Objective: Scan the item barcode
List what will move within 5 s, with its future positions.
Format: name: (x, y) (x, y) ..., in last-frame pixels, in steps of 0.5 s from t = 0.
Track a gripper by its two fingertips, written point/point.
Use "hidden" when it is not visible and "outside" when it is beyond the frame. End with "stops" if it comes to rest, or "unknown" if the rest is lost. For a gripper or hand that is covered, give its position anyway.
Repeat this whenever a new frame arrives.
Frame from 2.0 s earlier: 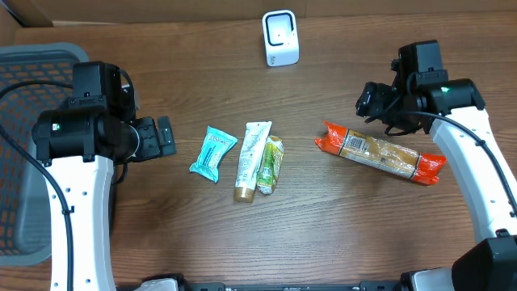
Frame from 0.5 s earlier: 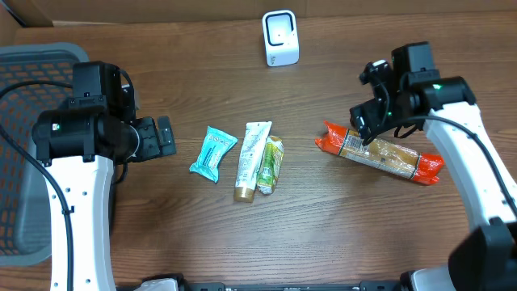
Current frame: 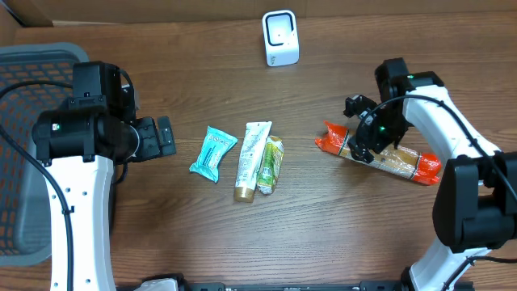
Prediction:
orange-ended spaghetti packet: (380, 154) (381, 153) (362, 131) (355, 129) (346, 126) (335, 131) (335, 113) (332, 77) hidden (339, 20) (317, 23)
robot's right gripper: (357, 158)/(381, 136) (376, 155)/(383, 150) (360, 131)/(363, 131) (355, 129)/(376, 142) (330, 135)/(350, 141) (329, 147)/(332, 148) (339, 129)/(341, 131) (328, 102)/(331, 102) (338, 36)/(343, 34) (337, 27)/(341, 24) (329, 33)/(331, 30)

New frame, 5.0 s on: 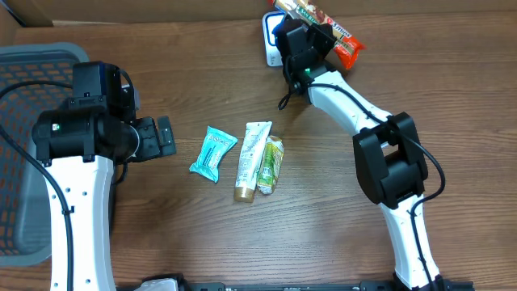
orange-ended spaghetti packet: (317, 23) (314, 25) (309, 24) (317, 20) (312, 24) (298, 31) (356, 48) (411, 92) (421, 122) stops
robot's right gripper: (329, 33)/(331, 30) (329, 34)/(331, 31) (318, 35)/(320, 32) (330, 26)/(331, 24) (322, 34)/(324, 32) (318, 43)/(320, 41) (357, 57)/(361, 56) (412, 112)/(415, 114) (401, 104)/(422, 120) (292, 100)/(318, 105) (257, 166)/(282, 168)

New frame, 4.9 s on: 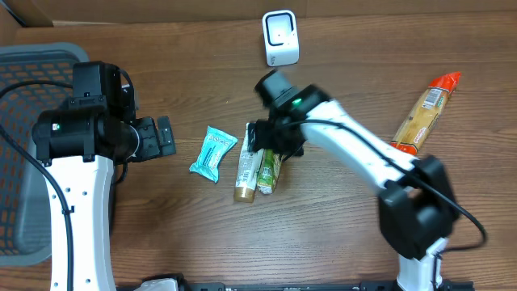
green snack pouch: (271, 165) (285, 161) (300, 156) (305, 154) (307, 159) (303, 162) (296, 162) (290, 149) (288, 144) (288, 146) (290, 141)
robot's right gripper: (252, 154)/(281, 156) (282, 165)/(306, 168) (296, 143)/(317, 143) (300, 117)/(313, 114) (324, 138)/(339, 133) (326, 159)/(342, 155) (302, 177)/(317, 169) (281, 150)/(295, 145) (293, 119)/(321, 108) (297, 146)/(310, 132) (305, 144)/(305, 144)

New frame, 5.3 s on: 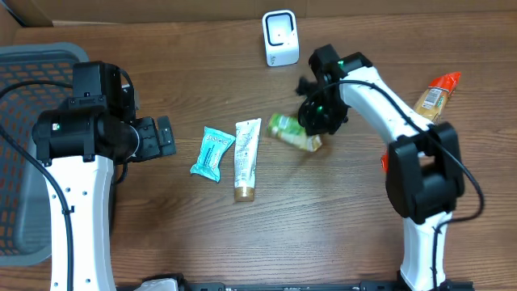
green snack pouch: (294, 133) (302, 138) (307, 141) (304, 139) (304, 138) (304, 138) (293, 133) (299, 76) (297, 45) (295, 8) (290, 9)
robot's right gripper: (313, 131)/(313, 131) (336, 139)/(337, 139) (294, 156)/(318, 149) (292, 135)/(330, 127) (290, 155)/(324, 146) (309, 153)/(316, 151) (296, 148)/(299, 148) (294, 90)/(295, 90) (299, 65)/(301, 65) (298, 15)/(301, 14) (308, 24)/(310, 22)

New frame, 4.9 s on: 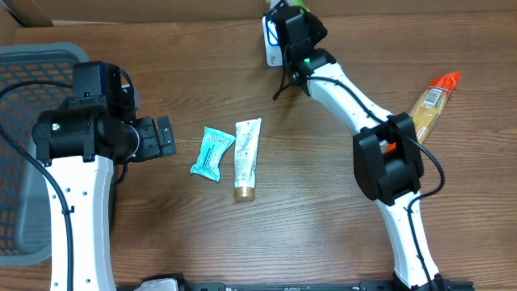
green snack pouch: (289, 8) (292, 15) (292, 15) (284, 37) (321, 61) (359, 85) (390, 103) stops
robot's right gripper: (308, 23)/(310, 21) (312, 24)/(313, 21) (312, 24)/(314, 21) (303, 52)/(305, 49) (352, 42)/(355, 42) (379, 107)/(382, 109) (380, 113)/(395, 122) (298, 85)/(326, 91) (242, 141)/(270, 144) (237, 119)/(260, 121) (245, 125)/(265, 128)

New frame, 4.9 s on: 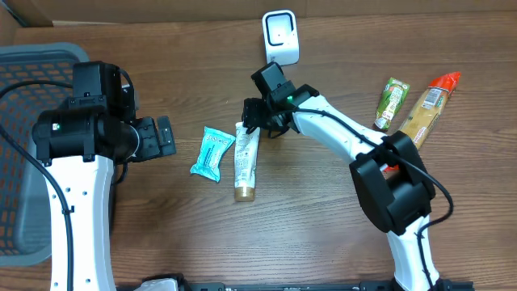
white tube with gold cap: (246, 159) (252, 162) (268, 160) (301, 151) (306, 149) (302, 148) (294, 142) (292, 141) stops
robot's right gripper: (245, 119)/(267, 122) (246, 139)/(247, 139) (292, 129)/(292, 129) (308, 138)/(332, 146) (319, 166)/(346, 168) (299, 173)/(326, 171) (257, 145)/(284, 134) (285, 125)/(305, 101) (297, 141)/(304, 116) (297, 142)/(298, 139) (285, 144)/(299, 138)

